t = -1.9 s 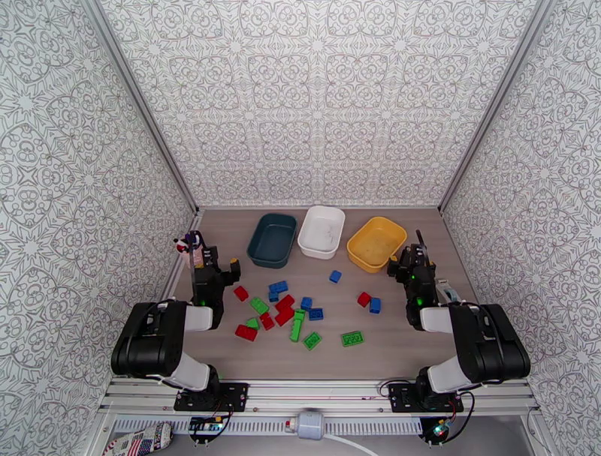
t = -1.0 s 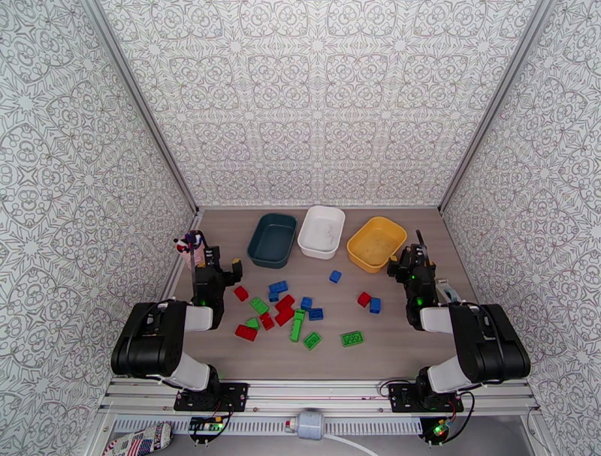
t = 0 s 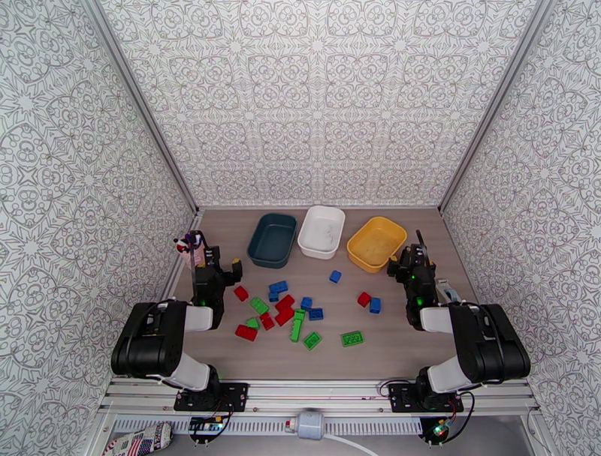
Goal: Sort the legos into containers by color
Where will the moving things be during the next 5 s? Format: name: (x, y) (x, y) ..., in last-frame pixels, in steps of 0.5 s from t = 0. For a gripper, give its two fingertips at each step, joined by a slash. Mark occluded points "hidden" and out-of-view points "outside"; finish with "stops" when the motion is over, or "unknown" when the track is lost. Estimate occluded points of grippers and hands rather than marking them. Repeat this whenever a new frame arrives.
blue lego brick: (375, 305) (375, 305) (375, 305) (375, 305) (375, 305) (375, 305) (375, 305) (375, 306) (375, 306) (377, 303) (382, 270)
left gripper: (200, 265)/(237, 261) (201, 265)/(238, 261) (195, 261)/(234, 257) (177, 243)/(214, 236) (167, 265)/(195, 250) (219, 266)/(249, 253) (288, 284)/(318, 278) (301, 289)/(329, 283) (292, 290)/(319, 282) (307, 279)/(335, 276) (327, 251)/(354, 243)
right gripper: (393, 258)/(433, 264) (393, 258)/(433, 264) (394, 257)/(436, 264) (421, 260)/(460, 271) (410, 279)/(443, 295) (395, 284)/(424, 301) (374, 302)/(398, 314) (368, 308)/(391, 318) (366, 303)/(388, 310) (372, 300)/(384, 304) (379, 266)/(390, 272)

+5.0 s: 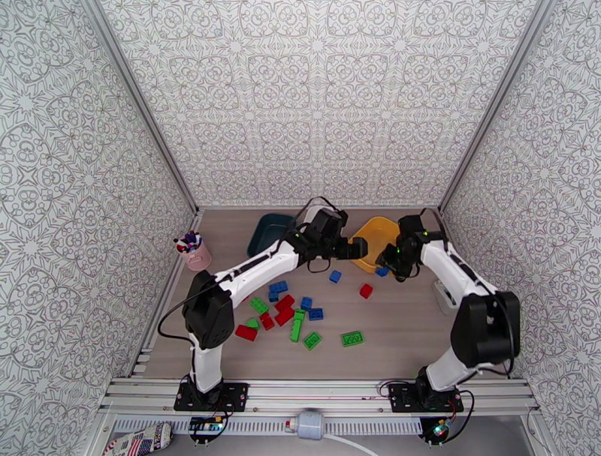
blue lego brick: (382, 270) (372, 255) (364, 246) hidden (362, 245) stops
dark blue lego brick: (316, 314) (316, 314) (316, 314) (316, 314) hidden hidden (322, 304) (332, 297) (365, 266) (372, 260) (373, 259)
left gripper: (327, 251)/(354, 243) (310, 255)/(338, 248) (293, 272)/(319, 265) (268, 291)/(294, 281) (255, 307)/(280, 294) (254, 310)/(278, 296) (255, 309)/(279, 296) (267, 296)/(293, 285) (304, 270)/(331, 261) (317, 267)/(343, 261) (299, 270)/(325, 263)
right gripper: (379, 266)/(390, 272) (374, 242)/(388, 254) (368, 243)/(386, 257) (331, 279)/(356, 284) (315, 320)/(342, 312) (311, 322)/(335, 314) (315, 308)/(331, 304) (326, 296)/(339, 295) (361, 262)/(372, 267) (371, 245)/(386, 257) (366, 245)/(385, 257)

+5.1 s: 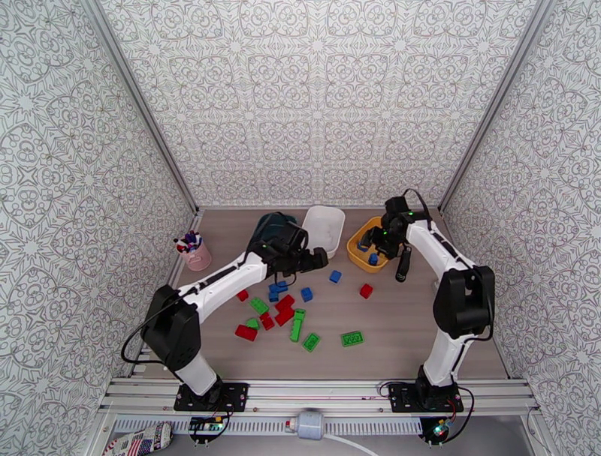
blue square lego brick: (306, 295) (306, 295) (306, 295) (307, 295) (309, 296) (316, 284) (355, 246) (370, 246) (373, 246) hidden hidden
left gripper: (294, 271)/(320, 263) (264, 284)/(293, 271) (247, 295)/(273, 281) (242, 308)/(266, 292) (241, 311)/(265, 295) (257, 302)/(283, 286) (299, 270)/(323, 258) (325, 269)/(352, 263) (316, 266)/(343, 262) (289, 270)/(316, 262) (280, 275)/(307, 266)
right gripper: (364, 246)/(384, 257) (334, 260)/(360, 267) (303, 284)/(330, 281) (299, 294)/(321, 289) (303, 297)/(316, 294) (309, 284)/(322, 281) (351, 241)/(362, 246) (368, 235)/(386, 244) (370, 236)/(390, 246) (341, 255)/(365, 261) (333, 263)/(356, 268)

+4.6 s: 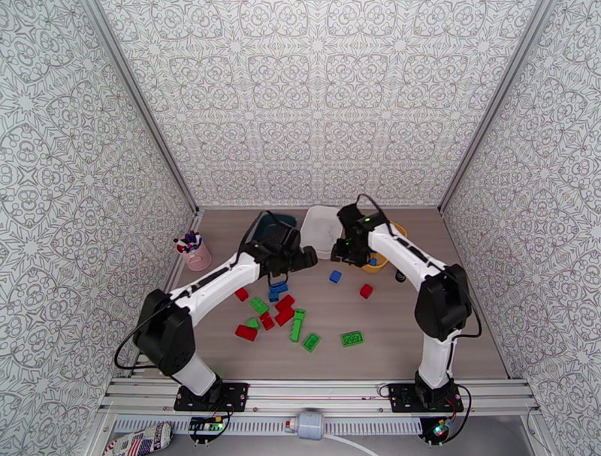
small blue lego brick: (335, 277) (335, 277) (335, 277) (334, 277) (350, 267) (366, 256) (375, 255) (379, 259) (380, 260) hidden hidden
left gripper: (284, 271)/(311, 262) (279, 276)/(306, 266) (274, 282)/(301, 271) (269, 287)/(296, 276) (287, 271)/(314, 263) (306, 256)/(332, 249) (310, 247)/(336, 242) (306, 244)/(331, 239) (285, 257)/(311, 251) (270, 277)/(295, 272) (257, 298)/(282, 294)
right gripper: (335, 259)/(361, 265) (333, 264)/(354, 269) (330, 270)/(348, 273) (328, 275)/(342, 278) (344, 264)/(357, 268) (361, 253)/(373, 258) (369, 245)/(383, 252) (371, 239)/(390, 249) (344, 246)/(368, 252) (330, 266)/(355, 269) (320, 288)/(347, 289)

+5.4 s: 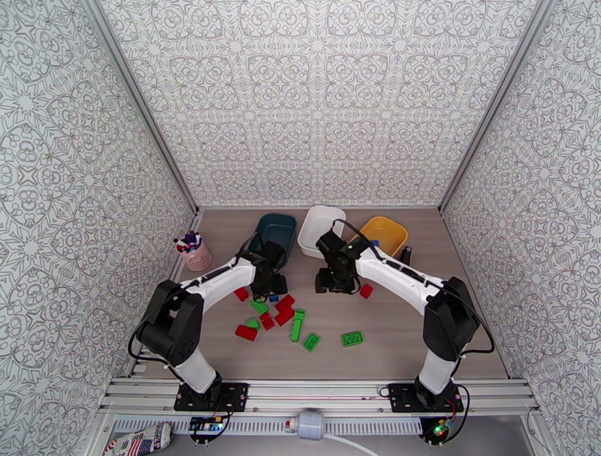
small blue lego brick: (273, 296) (273, 296) hidden hidden (350, 266) (369, 252) (370, 254) hidden hidden hidden hidden
left gripper: (260, 299)/(282, 295) (266, 300)/(279, 297) (268, 299)/(279, 296) (290, 279)/(300, 275) (343, 268)/(352, 262) (356, 253)/(368, 241) (328, 253)/(347, 243) (294, 273)/(316, 266) (272, 290)/(295, 283) (268, 292)/(291, 285) (270, 292)/(289, 286)
right gripper: (320, 290)/(347, 291) (321, 291)/(347, 292) (323, 290)/(349, 292) (339, 272)/(363, 280) (376, 258)/(390, 272) (386, 263)/(399, 279) (374, 269)/(391, 283) (350, 276)/(369, 285) (335, 281)/(355, 287) stops

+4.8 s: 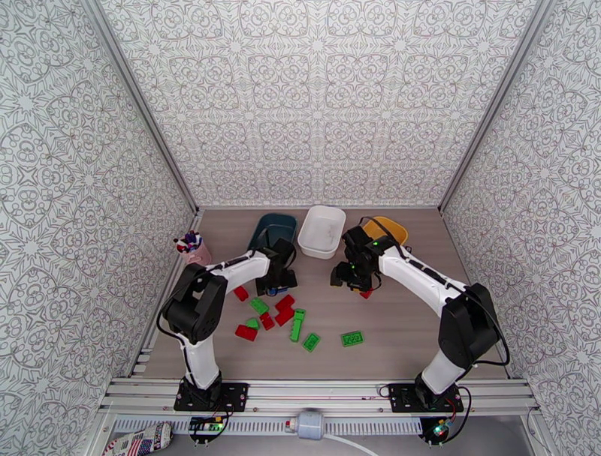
long blue lego brick: (278, 287) (280, 288) (310, 271) (341, 253) (378, 243) (391, 241) (391, 239) (391, 239) (391, 239) (391, 239) hidden
small red lego brick: (366, 291) (366, 291) (366, 291) (366, 291) (366, 291) (366, 291) (366, 291) (366, 291) (362, 289) (361, 290) (346, 263)
left gripper: (268, 293)/(291, 286) (274, 292)/(286, 286) (302, 275)/(314, 268) (331, 257)/(343, 249) (351, 248)/(366, 236) (334, 245)/(356, 233) (295, 265)/(320, 256) (271, 288)/(297, 279) (268, 286)/(294, 277) (273, 289)/(299, 279) (288, 269)/(311, 256)
right gripper: (335, 283)/(356, 289) (335, 284)/(356, 289) (357, 273)/(376, 284) (379, 266)/(396, 281) (390, 272)/(406, 288) (385, 282)/(403, 297) (369, 292)/(390, 303) (357, 287)/(378, 296) (350, 284)/(373, 289) (354, 287)/(369, 290) (341, 259)/(354, 265)

